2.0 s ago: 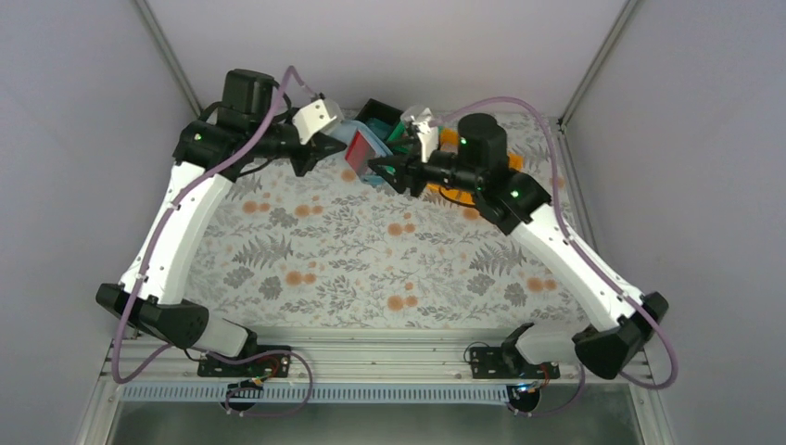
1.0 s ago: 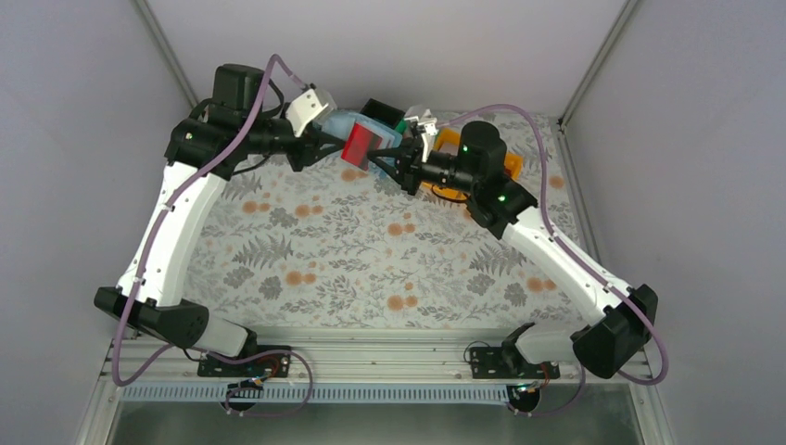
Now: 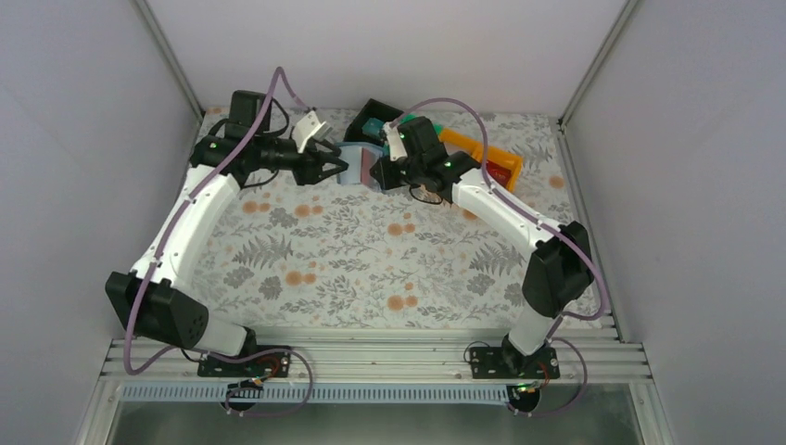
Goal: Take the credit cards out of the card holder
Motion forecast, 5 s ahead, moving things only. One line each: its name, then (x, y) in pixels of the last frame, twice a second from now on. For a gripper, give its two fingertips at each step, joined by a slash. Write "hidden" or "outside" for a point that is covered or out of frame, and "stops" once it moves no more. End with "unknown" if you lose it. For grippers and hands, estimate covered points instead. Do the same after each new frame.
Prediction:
blue card holder: (362, 165) (356, 155) (358, 158) (359, 160) (360, 165) (360, 168) (359, 169) (362, 172) (355, 203) (360, 223) (365, 220)
red VIP card: (371, 167) (358, 157) (359, 161) (361, 165) (359, 171) (359, 175) (355, 174) (335, 163) (319, 155) (318, 157) (330, 172)
red and white card: hidden hidden hidden hidden hidden hidden hidden (373, 175) (364, 201) hidden hidden
robot's left gripper: (339, 152)/(346, 165) (342, 158)/(348, 166) (345, 171)/(346, 172) (350, 175)/(350, 176) (347, 181)/(347, 182) (346, 175)/(346, 180) (343, 172)/(343, 173) (316, 158)/(317, 159) (297, 151)/(298, 152) (315, 159)/(316, 160) (334, 184)/(334, 185)
robot's right gripper: (371, 172)/(375, 171) (362, 164)/(365, 162) (359, 170)/(361, 167) (361, 186)/(367, 171) (372, 179)/(374, 174) (373, 182)/(374, 177) (375, 182)/(376, 178) (389, 173)/(390, 170) (366, 213)/(368, 213) (380, 196)/(392, 194) (356, 173)/(365, 143)

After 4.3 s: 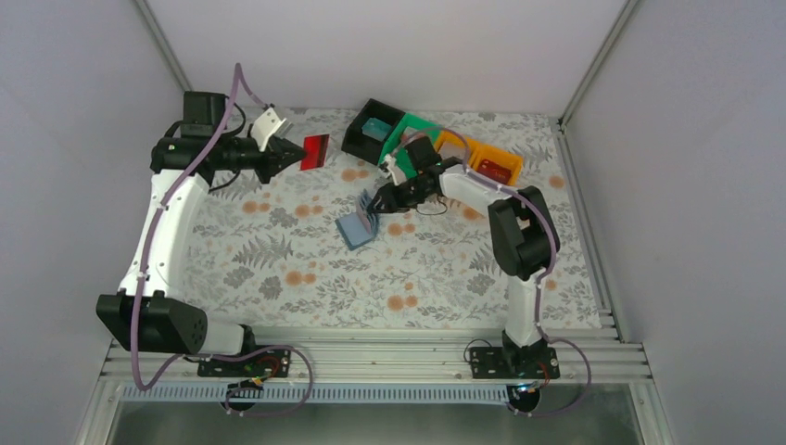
red VIP card: (314, 152) (326, 167) (338, 182) (345, 191) (367, 153) (366, 140) (351, 117) (318, 144) (309, 151) (324, 128) (336, 139)
robot's left gripper: (305, 153)/(305, 154) (331, 174)/(331, 175) (336, 190)/(336, 191) (337, 185)/(338, 190) (341, 140)/(341, 177) (356, 147)/(356, 150) (346, 132)/(346, 134) (296, 140)/(296, 142) (299, 144)/(298, 144) (309, 124)/(309, 126) (325, 136)/(325, 138)
robot's right gripper: (369, 210)/(377, 210) (365, 171)/(378, 145) (349, 190)/(353, 167) (353, 186)/(354, 185) (388, 151)/(389, 149) (383, 143)/(383, 141) (375, 164)/(392, 124) (411, 158)/(438, 106) (415, 175)/(440, 127) (353, 189)/(362, 155) (344, 151)/(347, 135)

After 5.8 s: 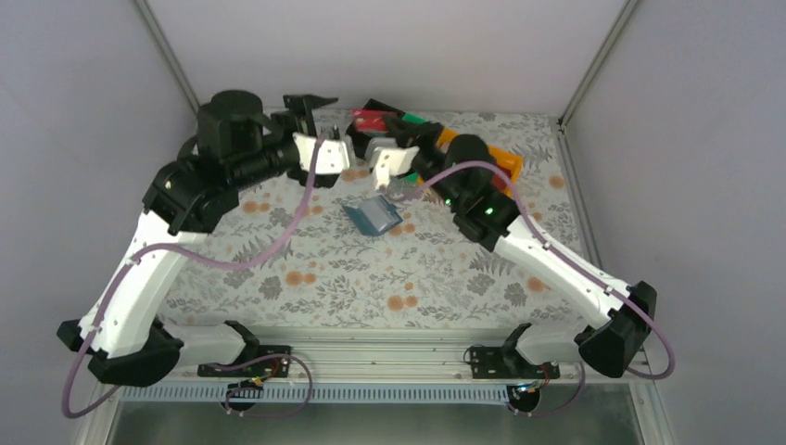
red VIP card: (375, 122) (454, 143) (487, 175) (489, 175) stops
robot's left gripper: (335, 99)/(348, 158) (322, 148)/(345, 190) (311, 165)/(334, 196) (309, 166)/(331, 192) (311, 161)/(332, 185) (307, 161)/(330, 185) (304, 165)/(328, 188) (316, 194)/(339, 202) (334, 213)/(355, 215) (340, 220)/(356, 221) (338, 221)/(352, 222)
robot's right gripper: (385, 116)/(386, 115) (478, 127)/(479, 126) (506, 165)/(507, 164) (509, 171)/(510, 170) (505, 162)/(506, 161) (502, 166)/(506, 155) (500, 169)/(509, 146) (463, 106)/(486, 81) (379, 182)/(396, 175) (367, 222)/(380, 218) (351, 222)/(361, 221)

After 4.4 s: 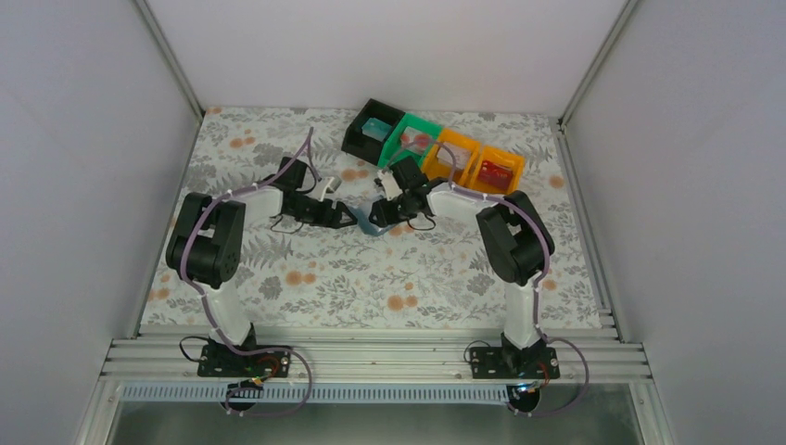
blue card holder: (372, 218) (370, 218) (369, 219) (364, 222) (358, 226) (353, 230) (347, 233) (344, 235) (346, 239) (343, 231) (343, 189)
red and white card: hidden hidden hidden hidden hidden (360, 230) (353, 232) (350, 234) (353, 238) (354, 232) (355, 193)
robot's left gripper: (339, 220)/(357, 221) (339, 221)/(352, 222) (338, 221)/(350, 221) (340, 220)/(351, 221) (339, 219)/(353, 220) (332, 216)/(348, 217) (324, 217)/(343, 217) (326, 222)/(337, 221) (331, 225)/(335, 224) (333, 216)/(334, 217) (330, 174)/(331, 176)
robot's right gripper: (370, 220)/(383, 216) (353, 224)/(363, 222) (370, 202)/(383, 201) (370, 214)/(381, 214) (353, 215)/(361, 215) (341, 216)/(346, 217) (330, 215)/(338, 219) (318, 218)/(327, 227) (333, 210)/(346, 219) (367, 193)/(387, 191) (369, 210)/(378, 191)

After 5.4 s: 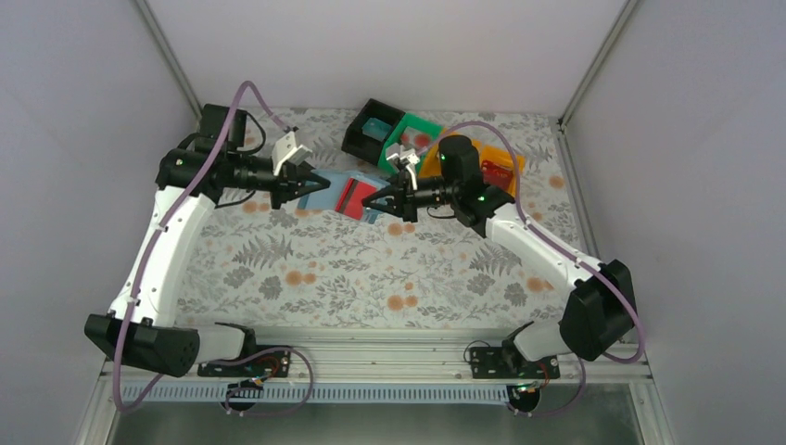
blue card holder: (343, 194) (348, 176) (347, 183) (343, 196) (342, 200) (339, 202) (339, 197) (344, 195) stops
red and white card: (356, 199) (357, 181) (355, 187) (351, 200) (350, 205) (350, 207) (348, 202) (351, 202) (352, 197) (348, 196) (343, 196)
robot's left gripper: (328, 181)/(329, 183) (296, 145)/(315, 167) (341, 180)/(347, 197) (334, 177)/(341, 187) (339, 187)/(341, 193) (344, 192)/(344, 193) (335, 184)/(335, 185) (339, 195)/(340, 202) (342, 196)/(342, 197) (330, 188)/(330, 189) (329, 189)/(329, 198)
robot's right gripper: (363, 202)/(363, 200) (363, 185)/(365, 183) (366, 188)/(369, 187) (353, 201)/(356, 200) (352, 207)/(354, 205) (356, 211)/(357, 209) (354, 202)/(355, 199) (356, 202)/(357, 199) stops

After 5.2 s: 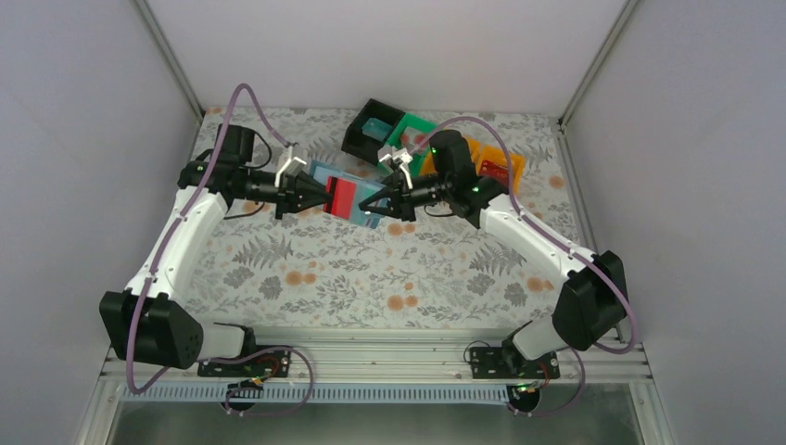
blue card holder: (345, 194) (351, 206) (358, 224) (365, 238) stops
red and white card: (340, 197) (331, 189) (316, 178) (305, 169) (313, 167) (314, 172) hidden (433, 121) (441, 117) (423, 124) (415, 139)
robot's left gripper: (332, 194)/(332, 197) (299, 177)/(300, 178) (293, 173)/(293, 174) (298, 166)/(298, 167) (304, 169)/(304, 170) (308, 171)/(308, 177) (299, 144)/(315, 172) (297, 142)/(315, 169) (298, 153)/(317, 177) stops
robot's right gripper: (360, 207)/(360, 204) (372, 206)/(373, 205) (366, 243)/(371, 244) (371, 187)/(386, 178) (329, 183)/(330, 168) (322, 174)/(322, 173) (415, 95)/(416, 94) (438, 126)/(439, 125) (451, 121)/(452, 120) (417, 110)/(418, 109) (417, 115)/(418, 114)

